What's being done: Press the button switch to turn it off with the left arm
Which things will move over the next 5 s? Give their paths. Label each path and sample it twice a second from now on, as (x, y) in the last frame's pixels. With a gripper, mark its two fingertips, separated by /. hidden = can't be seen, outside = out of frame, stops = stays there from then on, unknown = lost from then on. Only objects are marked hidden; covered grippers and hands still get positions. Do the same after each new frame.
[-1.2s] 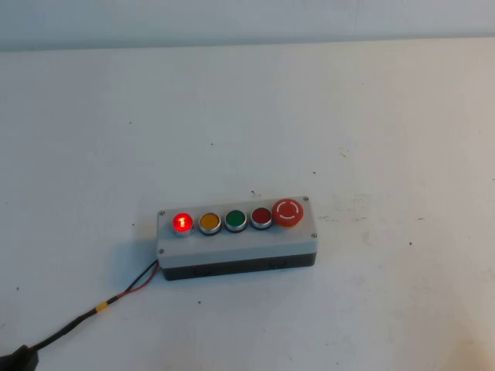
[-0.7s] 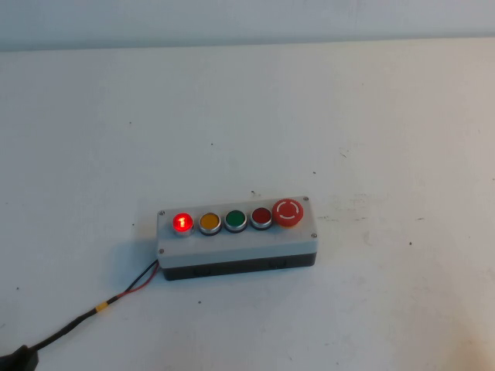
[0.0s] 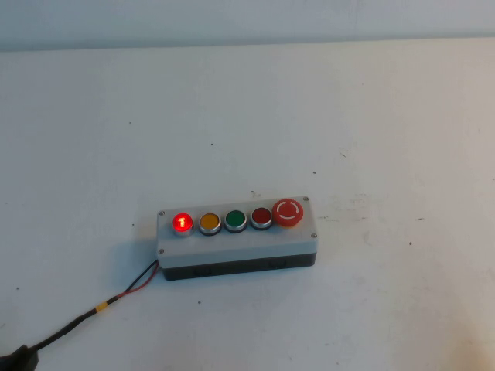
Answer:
robot's left gripper: (30, 362)/(30, 362) (25, 321)/(25, 321) (64, 311)/(64, 311) (110, 246)/(110, 246) (180, 209)/(180, 209) (184, 212)/(184, 212) (184, 212)/(184, 212) (185, 214)/(185, 214) (151, 161)/(151, 161) (80, 204)/(80, 204) (53, 218)/(53, 218)

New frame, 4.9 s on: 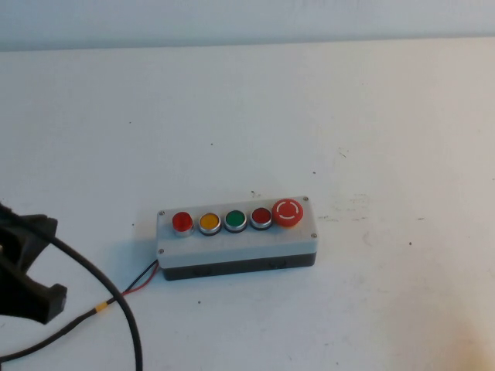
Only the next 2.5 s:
robot's left gripper: (49, 229)/(49, 229) (27, 225)/(27, 225) (5, 306)/(5, 306) (24, 359)/(24, 359) (19, 359)/(19, 359) (19, 359)/(19, 359)

